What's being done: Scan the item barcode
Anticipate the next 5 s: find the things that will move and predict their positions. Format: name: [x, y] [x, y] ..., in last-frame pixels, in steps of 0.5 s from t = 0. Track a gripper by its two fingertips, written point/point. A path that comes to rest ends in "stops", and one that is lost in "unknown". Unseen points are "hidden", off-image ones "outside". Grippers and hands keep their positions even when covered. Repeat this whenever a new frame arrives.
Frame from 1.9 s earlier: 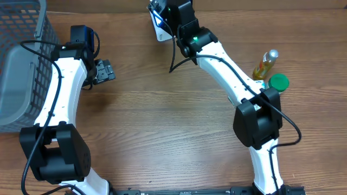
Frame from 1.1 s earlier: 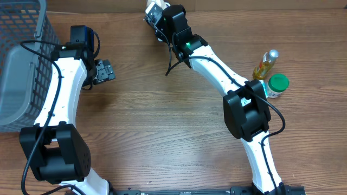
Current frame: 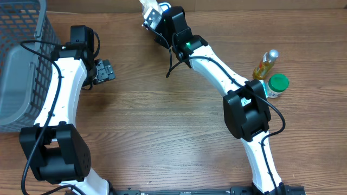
brown and cream snack pouch: [150, 3] [153, 3] [172, 53] [188, 95] [192, 96] [192, 96] [207, 96] [221, 96] stops
large teal wipes packet: [244, 106] [244, 106] [244, 106] [244, 106] [244, 106] hidden hidden [252, 106] stops
robot's right gripper: [159, 25]/[160, 25] [163, 20]/[163, 20] [177, 51]/[177, 50] [186, 95]/[197, 89] [188, 66]/[213, 67] [179, 77]/[187, 78] [180, 104]/[186, 104] [206, 100]/[215, 101] [202, 97]/[214, 99] [199, 96]/[216, 98] [194, 90]/[219, 92]

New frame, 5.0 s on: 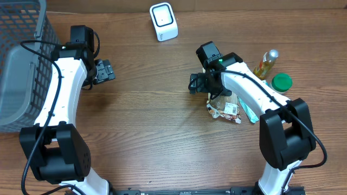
robot's right gripper: [194, 90]/[219, 92] [194, 90]/[219, 92] [194, 90]/[219, 92] [196, 77]/[222, 80] [221, 65]/[251, 68] [268, 101]/[297, 96] [282, 156]/[311, 150] [283, 181]/[313, 181] [271, 182]/[299, 183] [289, 163]/[324, 145] [269, 114]/[315, 106]

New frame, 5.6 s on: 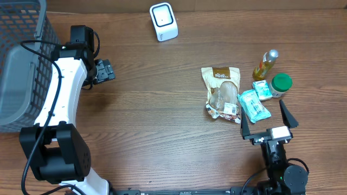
robot's left gripper: [81, 86]/[107, 77] [81, 86]/[107, 77] [81, 86]/[107, 77] [81, 86]/[107, 77] [81, 86]/[107, 76] [52, 76]/[85, 61] [35, 87]/[71, 69] [50, 114]/[84, 98] [68, 140]/[97, 126] [60, 118]/[89, 107] [43, 113]/[77, 108]

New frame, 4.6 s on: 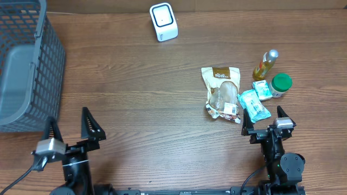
robot's left gripper: [53, 116]/[84, 107] [47, 112]/[80, 107] [66, 110]/[94, 104] [80, 118]/[107, 111] [83, 116]/[112, 113] stops

